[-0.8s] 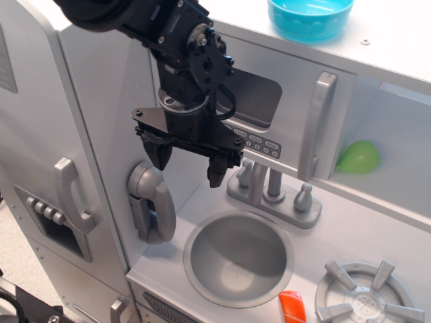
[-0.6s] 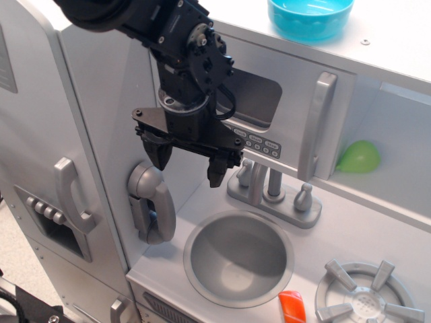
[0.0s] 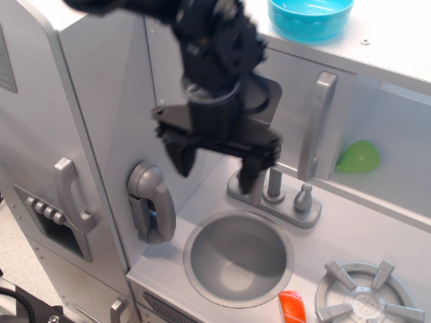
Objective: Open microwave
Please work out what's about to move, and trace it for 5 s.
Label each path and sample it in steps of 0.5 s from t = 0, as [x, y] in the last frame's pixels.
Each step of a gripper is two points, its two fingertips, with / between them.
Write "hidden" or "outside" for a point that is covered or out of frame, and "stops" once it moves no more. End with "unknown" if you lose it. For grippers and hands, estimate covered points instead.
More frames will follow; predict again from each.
gray microwave door: [248, 97] [248, 97] [248, 97] [248, 97] [246, 99] [234, 115] [230, 121] [230, 121] [230, 121] [218, 124] [162, 136]
black robot gripper: [185, 176]/[246, 193] [240, 154]/[311, 171] [278, 147]/[343, 166] [295, 139]/[350, 157] [292, 145]/[324, 156] [256, 171]/[279, 180] [269, 208]/[326, 233] [339, 211]/[412, 241] [350, 175]/[419, 200] [302, 169]/[363, 194] [213, 174]/[268, 202]

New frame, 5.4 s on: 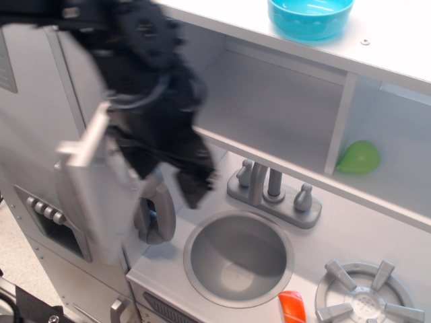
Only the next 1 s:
gray microwave door: [117, 147] [102, 145] [102, 145]
black robot gripper: [142, 178]/[193, 208] [145, 176]/[199, 204] [167, 159]/[228, 186]

